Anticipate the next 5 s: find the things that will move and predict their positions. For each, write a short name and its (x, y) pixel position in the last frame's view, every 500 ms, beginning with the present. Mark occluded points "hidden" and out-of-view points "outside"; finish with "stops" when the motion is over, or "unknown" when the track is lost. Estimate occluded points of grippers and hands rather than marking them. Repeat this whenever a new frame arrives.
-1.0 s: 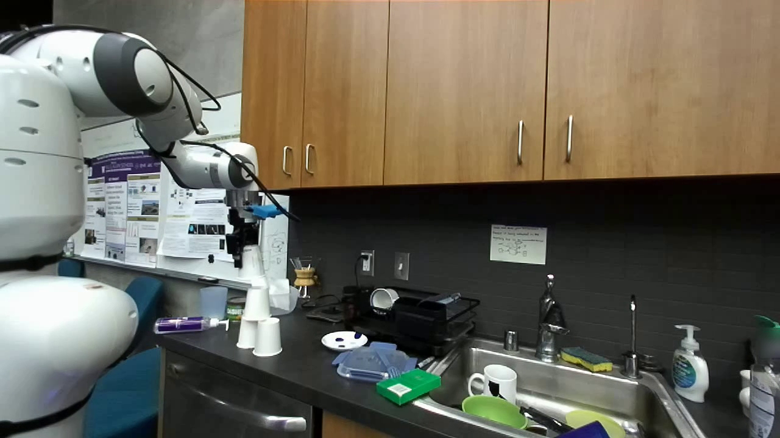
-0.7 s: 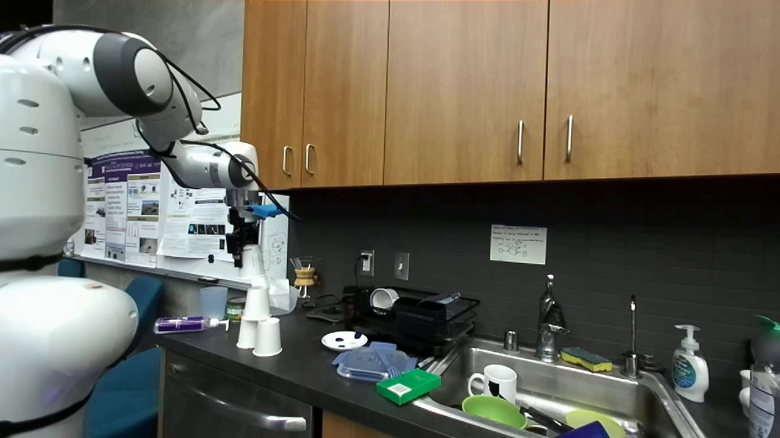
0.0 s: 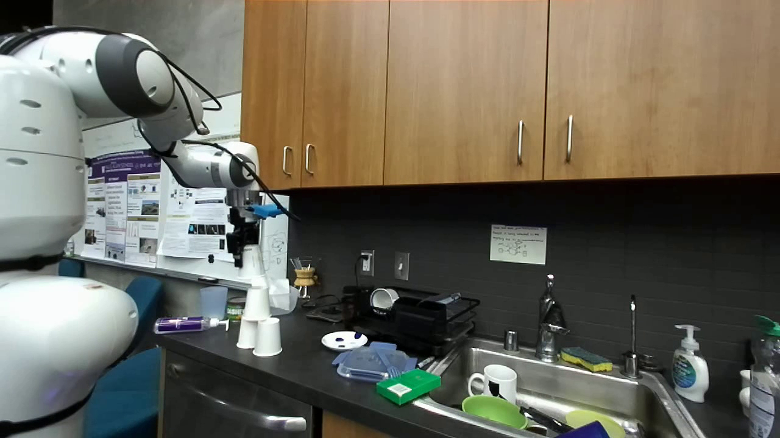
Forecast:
white paper cup: (252, 263) (252, 263) (253, 264) (255, 265) (256, 265) (256, 266) (257, 266) (256, 272) (255, 280) (255, 285) (256, 288)

